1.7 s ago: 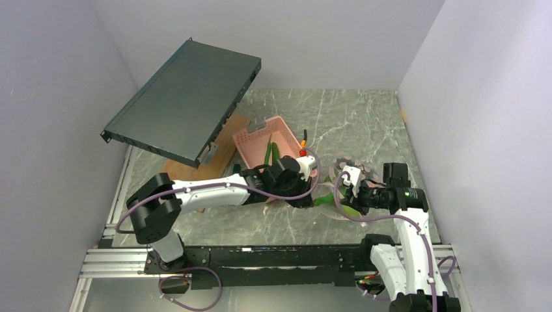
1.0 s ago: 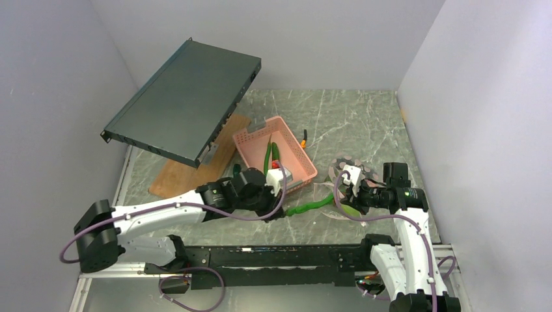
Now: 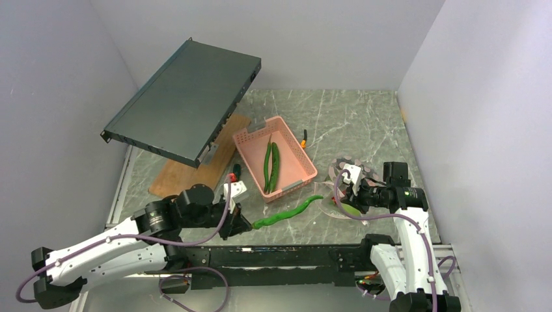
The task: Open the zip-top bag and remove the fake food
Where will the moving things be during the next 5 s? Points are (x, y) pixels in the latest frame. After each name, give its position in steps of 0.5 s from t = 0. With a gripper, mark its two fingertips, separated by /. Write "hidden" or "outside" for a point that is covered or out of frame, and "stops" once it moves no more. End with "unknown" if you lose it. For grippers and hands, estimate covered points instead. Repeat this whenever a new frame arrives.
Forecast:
long green chili pepper: (289, 214) (283, 189) (276, 165) (272, 146) (275, 154) (274, 159) stops
round green fruit: (351, 206) (351, 206) (351, 206) (351, 206) (351, 206) (351, 206) (351, 206) (352, 205) (357, 197) stops
robot's left gripper: (251, 227)/(251, 227) (245, 209)/(245, 209) (254, 183)/(254, 183) (264, 172)/(264, 172) (268, 173)/(268, 173) (261, 172)/(275, 174) (271, 179)/(289, 184) (305, 200)/(317, 214) (320, 197)/(328, 211) (334, 195)/(341, 209) (331, 199)/(338, 212)
robot's right gripper: (341, 200)/(341, 200) (341, 200)/(341, 200) (341, 200)/(341, 200) (341, 200)/(341, 200) (341, 200)/(341, 200) (341, 200)/(341, 200) (341, 200)/(341, 200) (342, 200)/(342, 200) (345, 197)/(345, 197) (345, 201)/(346, 198) (354, 196)/(357, 191)

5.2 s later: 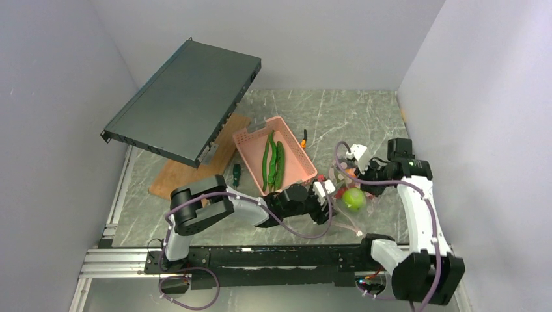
clear zip-top bag: (352, 196) (351, 199) (347, 200) (343, 201) (341, 201) (340, 203) (340, 205) stops
round green fruit: (354, 199) (349, 200) (340, 202) (334, 203) (330, 204) (322, 210) (316, 217) (312, 220) (305, 217) (295, 202) (289, 190)
red chili pepper: (348, 188) (347, 188) (345, 188) (342, 190) (339, 191) stops
robot's left gripper: (330, 199)/(337, 213) (332, 201)/(339, 221) (329, 196)/(339, 219) (327, 194)/(338, 217) (325, 195)/(335, 215) (316, 199)/(325, 217) (315, 206)/(324, 225) (312, 213)/(321, 231) (303, 209)/(314, 226) (289, 193)/(304, 208) (280, 177)/(297, 190)
robot's right gripper: (361, 189)/(362, 188) (360, 194)/(360, 194) (350, 198)/(350, 198) (342, 202)/(342, 201) (335, 205)/(336, 204) (336, 203)/(339, 199) (342, 201)/(346, 198) stops

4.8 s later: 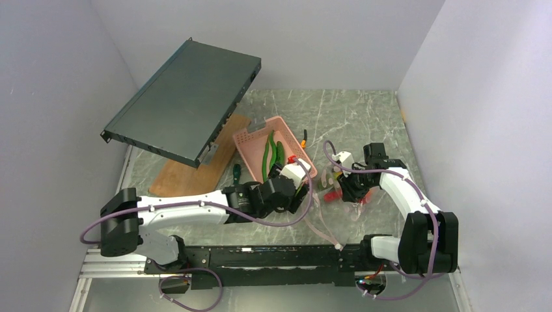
round green fruit: (291, 195) (286, 181) (281, 175) (278, 177) (273, 181) stops
robot's left gripper: (283, 181)/(300, 194) (276, 169)/(294, 180) (271, 166)/(288, 176) (268, 167)/(285, 177) (265, 167)/(286, 179) (267, 163)/(289, 174) (266, 173)/(287, 186) (273, 186)/(290, 202) (291, 211)/(299, 235) (299, 210)/(306, 233) (297, 207)/(306, 226)
robot's right gripper: (343, 199)/(347, 195) (343, 199)/(347, 196) (343, 199)/(346, 195) (343, 199)/(346, 195) (343, 200)/(346, 195) (342, 200)/(347, 195) (342, 200)/(347, 194) (341, 199)/(346, 192) (340, 204)/(343, 194) (337, 211)/(337, 194) (325, 200)/(330, 183)

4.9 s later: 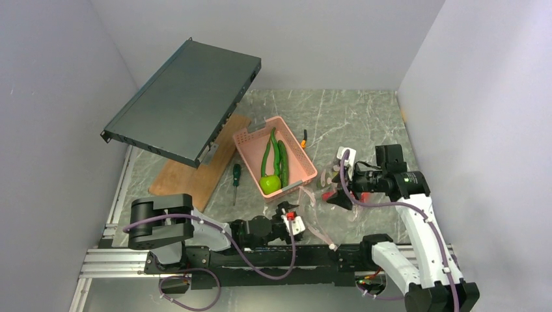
orange-green mango: (341, 177) hidden hidden hidden hidden hidden hidden hidden (341, 177) (340, 182) (336, 199)
red chili pepper: (337, 194) (337, 193) (338, 194) (339, 193) hidden hidden hidden hidden (336, 190) (338, 195) (341, 211)
robot's left gripper: (299, 206)/(307, 226) (293, 204)/(305, 223) (291, 202)/(305, 220) (308, 202)/(319, 221) (318, 205)/(324, 220) (318, 203)/(325, 217) (322, 198)/(330, 211) (313, 201)/(321, 214) (310, 202)/(318, 215) (309, 200)/(318, 215) (310, 200)/(320, 219)
robot's right gripper: (326, 200)/(331, 182) (312, 204)/(318, 189) (311, 197)/(311, 196) (312, 197)/(312, 197) (311, 203)/(311, 203) (311, 204)/(311, 204) (313, 201)/(313, 201) (321, 200)/(326, 184) (338, 178)/(349, 169) (328, 177)/(336, 170) (326, 190)/(327, 188)

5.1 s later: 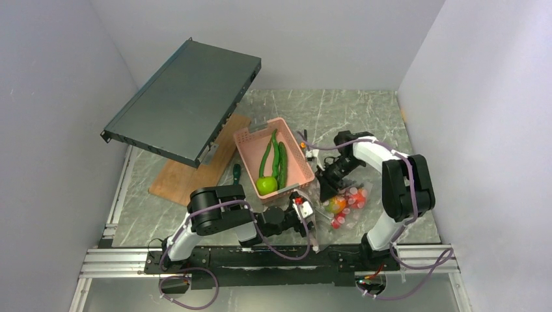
orange-green mango: (336, 204) (338, 209) (340, 214) (337, 215) (336, 215) (333, 218) (333, 218) (331, 217) (322, 217) (312, 218) (308, 220)
red chili pepper: (342, 215) (340, 222) (341, 229) (339, 229) (337, 230) (335, 233) (335, 233) (334, 233) (332, 232) (332, 231) (334, 227)
small red fruit: (357, 198) (360, 206) (362, 209) (361, 209) (359, 209) (356, 210) (355, 210) (355, 210) (353, 210) stops
dark grape bunch: (345, 186) (347, 191) (348, 195) (348, 195) (346, 196) (344, 196) (344, 196) (343, 195) (339, 194) (333, 190) (334, 186)
robot's left gripper: (311, 201)/(321, 221) (305, 202)/(316, 224) (312, 201)/(321, 225) (319, 200)/(327, 222) (313, 209)/(319, 224) (311, 212)/(315, 223) (306, 209)/(313, 230) (320, 212)/(323, 221) (305, 210)/(309, 222) (298, 213)/(303, 225) (294, 214)/(299, 226)
robot's right gripper: (321, 201)/(321, 198) (328, 206)/(330, 197) (333, 216)/(335, 207) (330, 216)/(331, 208) (328, 217)/(330, 208) (326, 218)/(328, 210) (325, 218)/(327, 210) (326, 218)/(328, 210) (329, 217)/(332, 207) (334, 206)/(335, 205) (341, 199)/(341, 199)

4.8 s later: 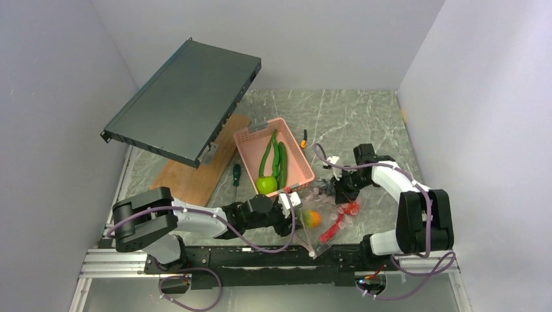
orange-green mango: (310, 219) (302, 222) (291, 205) (280, 177) hidden hidden hidden (267, 161) stops
red chili pepper: (333, 228) (337, 224) (338, 223) (338, 223) (338, 223) (339, 223) stops
small red fruit: (350, 208) (357, 203) (358, 203) (358, 203) (358, 203) (359, 202) (360, 202) (362, 201) (362, 201) (362, 201) hidden
dark grape bunch: (332, 188) (338, 183) (339, 183) (339, 183) (339, 183) (340, 182) (341, 182) stops
robot's left gripper: (296, 213)/(301, 225) (290, 216)/(296, 228) (277, 201)/(285, 212) (262, 173)/(273, 181) (262, 165)/(275, 171) (258, 154)/(271, 159) (260, 148)/(273, 153) (260, 148)/(282, 159) (271, 151)/(286, 167) (265, 194)/(275, 211) (285, 211)/(292, 232)
robot's right gripper: (337, 202)/(337, 202) (345, 197)/(345, 197) (345, 197)/(345, 197) (345, 198)/(345, 198) (344, 199)/(345, 198) (344, 198)/(345, 198) (348, 197)/(348, 197) (348, 195)/(349, 195) (347, 194)/(350, 190) (343, 196)/(347, 184) (341, 228)/(337, 213)

